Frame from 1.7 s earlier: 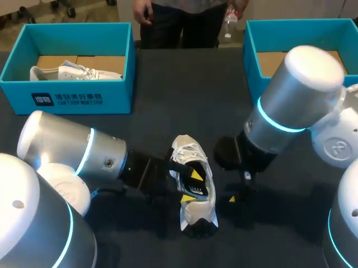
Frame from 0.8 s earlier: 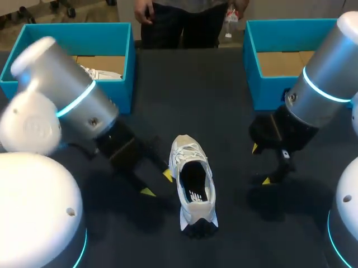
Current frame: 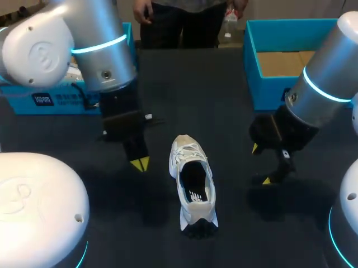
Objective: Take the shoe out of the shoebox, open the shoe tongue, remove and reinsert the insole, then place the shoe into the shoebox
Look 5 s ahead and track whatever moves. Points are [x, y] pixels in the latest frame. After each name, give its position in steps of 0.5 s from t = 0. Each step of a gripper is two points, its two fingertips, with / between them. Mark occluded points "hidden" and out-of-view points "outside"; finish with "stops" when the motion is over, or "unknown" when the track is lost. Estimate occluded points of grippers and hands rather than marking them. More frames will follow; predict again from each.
robot's left gripper: [142, 170]/[142, 170] [154, 169]/[153, 169] [163, 182]/[162, 182] [171, 186]/[170, 186] [187, 188]/[186, 188] [190, 191]/[190, 191] [186, 195]/[186, 195] [185, 199]/[185, 199] [188, 201]/[187, 201] [184, 203]/[184, 203] [190, 202]/[189, 202]
robot's right gripper: [266, 183]/[257, 155] [274, 182]/[264, 154] [305, 169]/[295, 142] [309, 172]/[299, 144] stops

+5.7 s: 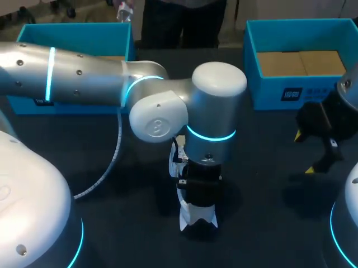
robot's left gripper: [195, 209]/[194, 209] [196, 199]/[196, 199] [196, 193]/[196, 193] [195, 191]/[190, 191] [205, 191]/[178, 196] [206, 183]/[176, 188] [206, 169]/[175, 175] [203, 140]/[175, 147] [195, 160]/[184, 161] [201, 173]/[190, 174] [200, 179]/[187, 181]

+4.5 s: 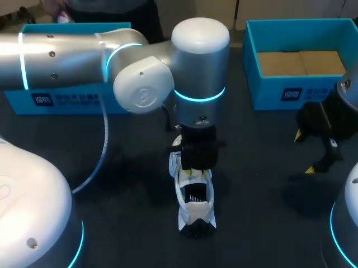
white and beige sneaker: [193, 186] [193, 186] [193, 186] [193, 186] [193, 186] [193, 186] [193, 186] [193, 186] [193, 186] [193, 186] [199, 176]
robot's left gripper: [201, 173]/[190, 174] [200, 179]/[187, 181] [199, 171]/[170, 181] [196, 173]/[167, 186] [204, 187]/[180, 204] [203, 194]/[190, 219] [199, 199]/[192, 230] [197, 197]/[194, 227] [198, 207]/[196, 236] [200, 221]/[200, 236] [201, 222]/[202, 228]

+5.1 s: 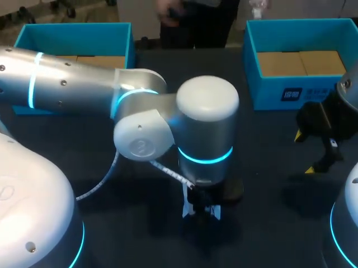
white and beige sneaker: [200, 173] [188, 143] [170, 109] [132, 57] [103, 29] [75, 14] [61, 11] [57, 12] [55, 15] [54, 18] [56, 22]
robot's left gripper: [201, 218]/[201, 224] [184, 176]/[184, 181] [173, 158]/[172, 163] [126, 87]/[125, 92] [102, 70]/[101, 74] [52, 43]/[50, 47] [28, 38]/[24, 41] [25, 34]/[21, 36] [7, 21]/[1, 23] [3, 22]/outside [4, 19]/outside

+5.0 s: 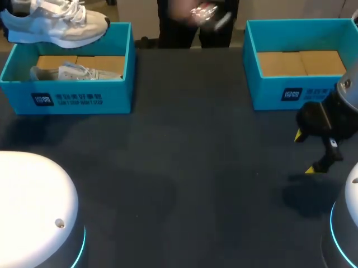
white and beige sneaker: [56, 22] [57, 20] [60, 23] [68, 30] [69, 30] [70, 29] [73, 38] [76, 42] [78, 44] [80, 49] [82, 53]
robot's left gripper: [4, 19]/outside [9, 15]/[3, 14] [10, 15]/[5, 14] [22, 26]/[17, 25] [23, 23]/[17, 22] [24, 20]/[19, 19] [27, 34]/[22, 33] [32, 36]/[27, 35] [36, 36]/[31, 35] [41, 43]/[36, 41] [42, 51]/[38, 50]

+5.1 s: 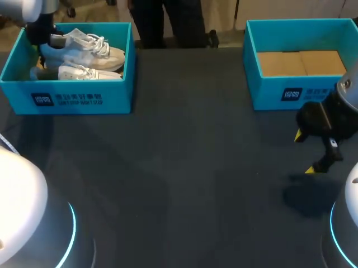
robot's left gripper: [43, 51]/[38, 50] [46, 51]/[42, 50] [50, 54]/[41, 52] [56, 48]/[32, 44] [52, 38]/[26, 36] [44, 42]/[16, 40] [42, 49]/[13, 47] [41, 64]/[13, 61] [44, 76]/[17, 73] [46, 83]/[20, 80] [48, 86]/[22, 84]

